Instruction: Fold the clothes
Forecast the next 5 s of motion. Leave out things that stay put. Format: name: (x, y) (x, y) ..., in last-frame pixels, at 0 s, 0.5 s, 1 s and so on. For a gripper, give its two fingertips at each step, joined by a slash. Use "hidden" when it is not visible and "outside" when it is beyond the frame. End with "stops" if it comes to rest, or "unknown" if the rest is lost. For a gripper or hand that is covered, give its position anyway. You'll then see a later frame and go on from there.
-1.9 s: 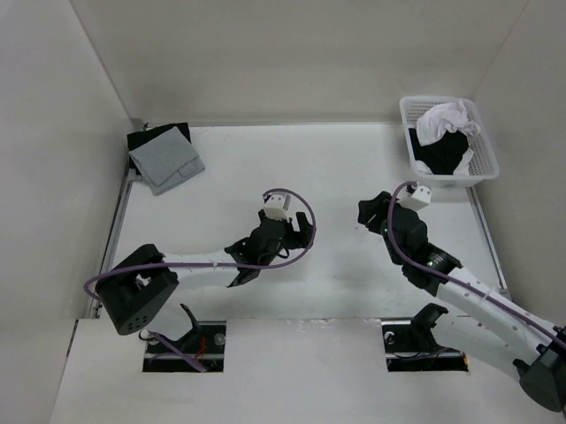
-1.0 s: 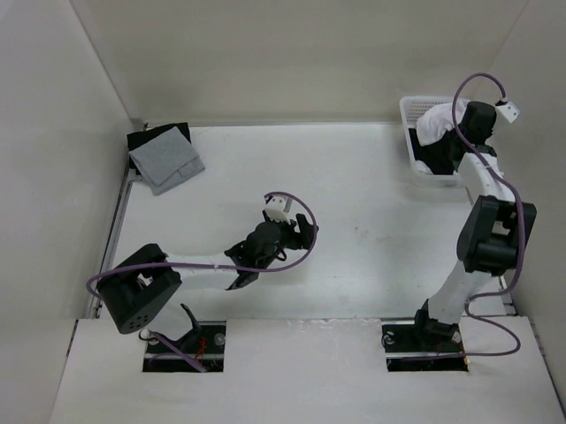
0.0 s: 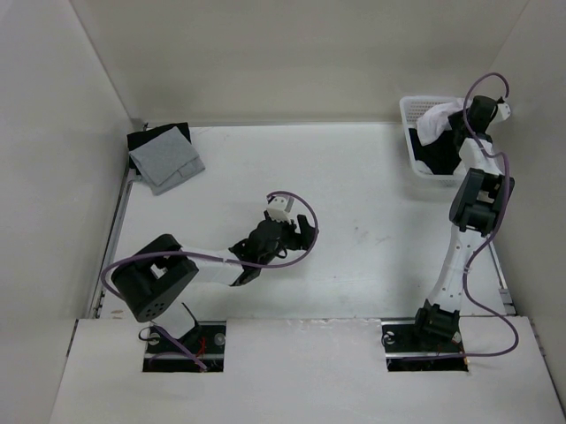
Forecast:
white tank top: (444, 120) (440, 109) (375, 127) (326, 248) (321, 258) (318, 252) (319, 240) (327, 238) (321, 227) (295, 210) (287, 200)
robot's left gripper: (296, 225)/(317, 230) (295, 220)/(315, 224) (252, 186)/(271, 181) (233, 213)/(249, 202) (252, 246)/(269, 242) (270, 250)/(273, 250) (265, 240)/(269, 239) (283, 272)/(298, 275) (299, 276)/(302, 276) (253, 243)/(255, 242) (233, 241)/(235, 240)
robot's right gripper: (454, 117)/(454, 117) (448, 95)/(448, 95) (421, 20)/(421, 20) (303, 274)/(303, 274) (328, 269)/(339, 274) (359, 250)/(359, 250) (348, 196)/(348, 196) (353, 193)/(353, 193) (349, 188)/(349, 188) (336, 147)/(336, 147) (323, 186)/(323, 186)

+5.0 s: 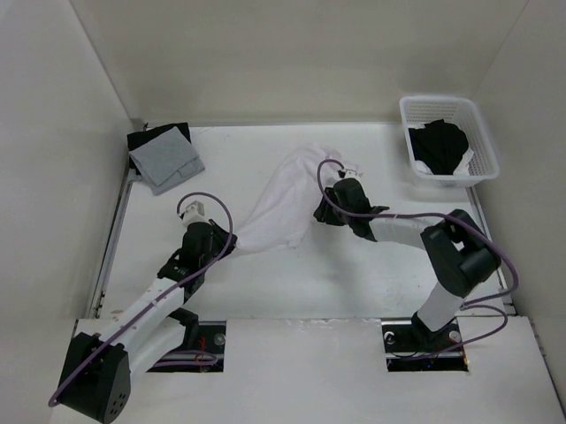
white tank top: (287, 200) (286, 200) (293, 200) (290, 222) (290, 233) (293, 232) (297, 230) (288, 193) (281, 208) (270, 121) (282, 104)
robot's left gripper: (233, 237)/(235, 236) (239, 225)/(241, 224) (226, 187)/(228, 185) (221, 210)/(223, 208) (223, 225)/(225, 223) (225, 225)/(227, 223) (229, 215)/(231, 214) (168, 139)/(169, 138) (187, 121)/(189, 119) (167, 53)/(169, 51) (181, 88)/(183, 86)
robot's right gripper: (315, 213)/(323, 214) (315, 192)/(315, 192) (341, 178)/(341, 178) (325, 216)/(331, 217) (313, 259)/(317, 259) (311, 262)/(315, 263) (317, 248)/(317, 248) (409, 174)/(409, 174) (368, 124)/(368, 124) (353, 35)/(353, 35) (361, 95)/(361, 95)

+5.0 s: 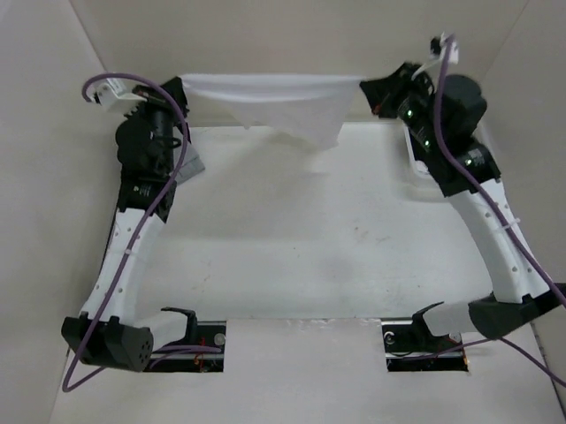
white tank top: (283, 103) (281, 218) (279, 251) (284, 227) (286, 222) (287, 219) (287, 219) (287, 219) (288, 231) (290, 246) (292, 260)
robot's left gripper: (175, 78)/(178, 76) (197, 219)/(199, 218) (203, 235)/(206, 233) (223, 168)/(225, 166) (226, 178)/(237, 170) (204, 232)/(216, 223) (211, 236)/(219, 230) (216, 237)/(219, 234) (216, 218)/(218, 217) (179, 194)/(181, 193) (219, 214)/(221, 213)
robot's right gripper: (363, 80)/(363, 80) (336, 268)/(336, 268) (334, 298)/(334, 298) (355, 209)/(355, 209) (340, 189)/(351, 195) (320, 268)/(331, 270) (322, 267)/(329, 270) (323, 268)/(324, 268) (326, 259)/(326, 259) (365, 250)/(365, 250) (364, 230)/(364, 230)

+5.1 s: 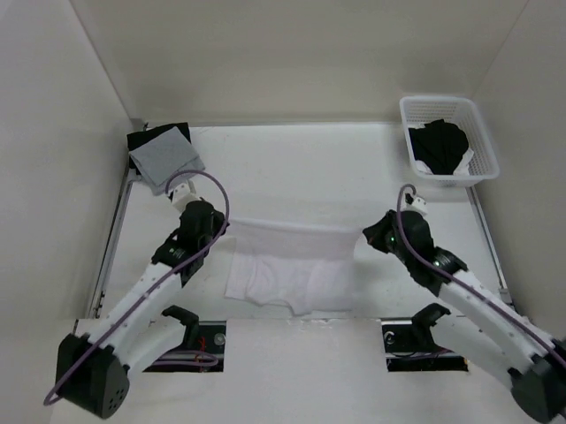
white tank top: (293, 264) (288, 232) (285, 225) (286, 235) (288, 237) (289, 238) (287, 240) (274, 238) stops
robot's left gripper: (219, 214)/(221, 213) (227, 172)/(229, 170) (217, 214)/(219, 212) (206, 239)/(215, 231) (250, 227)/(260, 223) (247, 215)/(256, 211) (236, 208)/(245, 204) (214, 205)/(222, 199) (234, 223)/(250, 215) (244, 230)/(251, 226) (244, 231)/(249, 228)
robot's right gripper: (364, 230)/(364, 230) (346, 183)/(346, 183) (346, 228)/(346, 228) (335, 269)/(345, 272) (338, 245)/(347, 250) (341, 247)/(341, 247) (302, 222)/(302, 222) (240, 230)/(253, 230) (327, 245)/(329, 246) (312, 230)/(313, 230) (278, 219)/(281, 219)

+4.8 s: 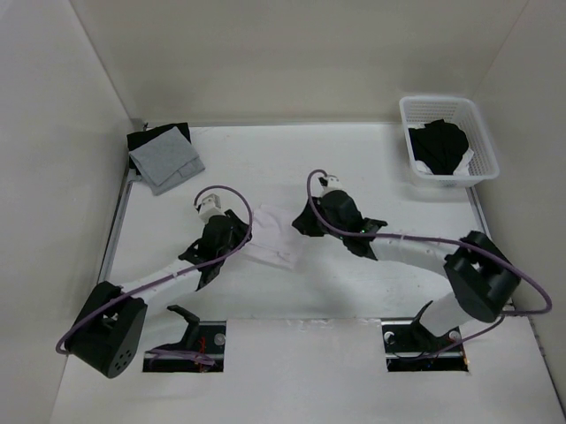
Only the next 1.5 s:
robot's right gripper: (294, 223)/(297, 223) (277, 219)/(279, 219) (278, 218)/(280, 218) (277, 211)/(285, 213)

